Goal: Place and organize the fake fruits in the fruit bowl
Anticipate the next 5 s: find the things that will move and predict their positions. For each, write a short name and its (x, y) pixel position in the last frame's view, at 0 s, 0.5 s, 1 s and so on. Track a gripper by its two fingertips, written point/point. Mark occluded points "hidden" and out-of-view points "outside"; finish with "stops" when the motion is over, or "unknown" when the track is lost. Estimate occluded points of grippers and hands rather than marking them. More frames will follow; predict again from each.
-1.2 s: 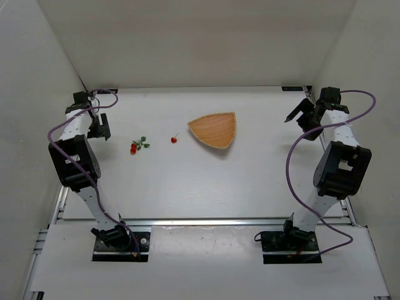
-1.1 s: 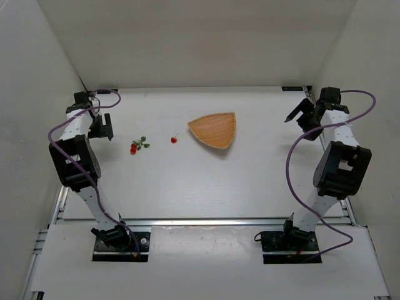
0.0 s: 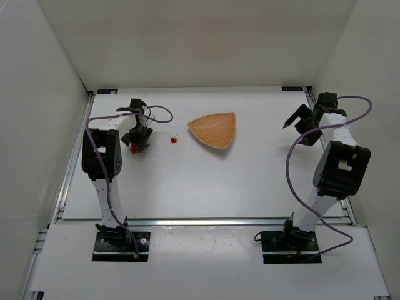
red berry sprig with green leaves: (139, 146) (161, 135) (205, 113) (218, 128) stops
red cherry with stem: (174, 139) (174, 139) (174, 139) (174, 139) (174, 139) (174, 139) (181, 134) (203, 120) (208, 128) stops
robot's left gripper: (129, 146)/(140, 151) (142, 129)/(145, 131) (200, 112)/(202, 114) (202, 107)/(215, 118) (171, 124)/(183, 134) (174, 136)/(180, 140) (179, 136)/(179, 136) (207, 116)/(207, 116) (198, 110)/(210, 119) (120, 114)/(139, 118) (99, 132)/(119, 132)
robot's right gripper: (284, 128)/(299, 142) (283, 127)/(297, 141) (272, 127)/(286, 141) (253, 126)/(270, 135) (244, 126)/(262, 133) (245, 126)/(264, 133) (246, 127)/(264, 134) (248, 129)/(266, 136) (251, 126)/(269, 133) (273, 129)/(290, 139) (280, 128)/(297, 140)

